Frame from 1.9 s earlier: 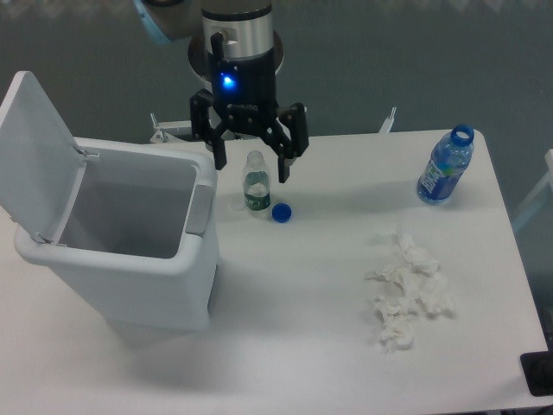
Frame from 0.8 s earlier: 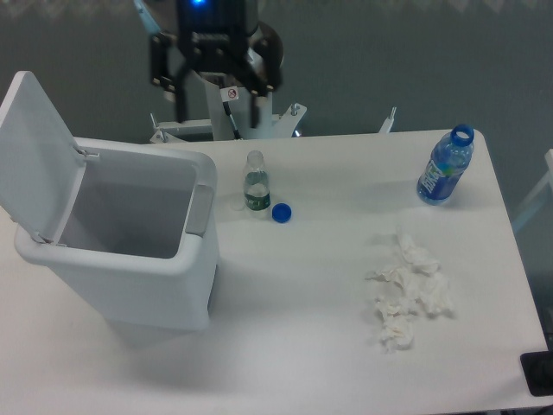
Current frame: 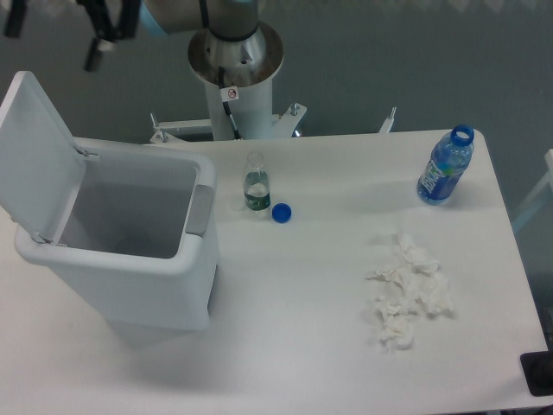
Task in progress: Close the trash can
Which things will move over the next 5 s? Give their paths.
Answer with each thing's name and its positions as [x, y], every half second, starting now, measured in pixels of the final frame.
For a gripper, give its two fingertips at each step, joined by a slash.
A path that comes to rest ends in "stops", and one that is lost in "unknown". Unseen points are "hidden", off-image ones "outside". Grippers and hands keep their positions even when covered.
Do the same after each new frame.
white trash can lid: [36, 160] [36, 160] [36, 160] [36, 160] [36, 160] [42, 159] [54, 161] [79, 170] [90, 180] [96, 185] [101, 188]
gripper: [79, 70]/[2, 35] outside outside outside outside outside [3, 133]/outside [67, 146]/[3, 113] [104, 152]/[38, 125] [118, 160]/[54, 135] [134, 171]/[71, 147]

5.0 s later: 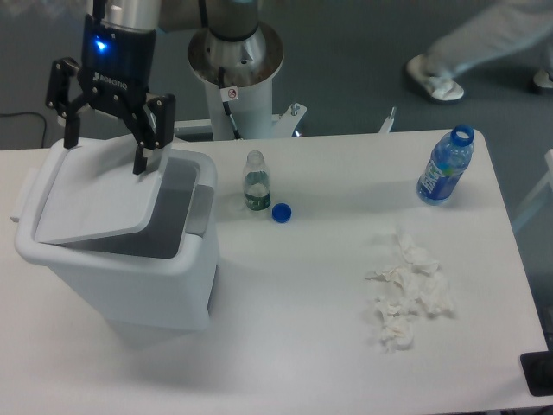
white trash can lid: [101, 188] [105, 191] [107, 193] [109, 196] [111, 199] stops
gripper: [134, 171]/[71, 147] [149, 182]/[88, 160] [161, 191]/[100, 169] [165, 201]/[105, 179] [176, 210]/[117, 189] [178, 215]/[119, 193] [179, 217]/[120, 195] [183, 219]/[124, 198] [183, 219]/[125, 198] [183, 219]/[124, 198] [183, 213]/[123, 192]

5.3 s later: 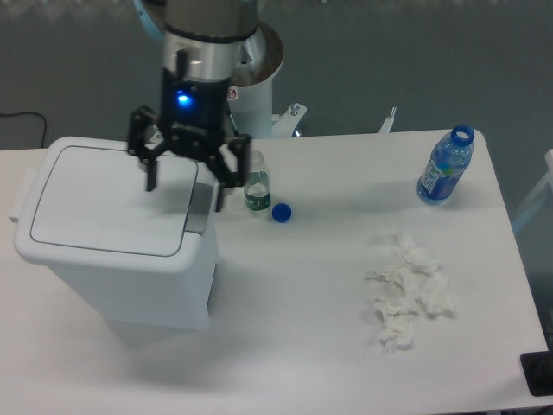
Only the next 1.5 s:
gripper: [210, 207]/[147, 189] [328, 195]/[266, 182] [411, 200]/[360, 182] [464, 175]/[414, 156]

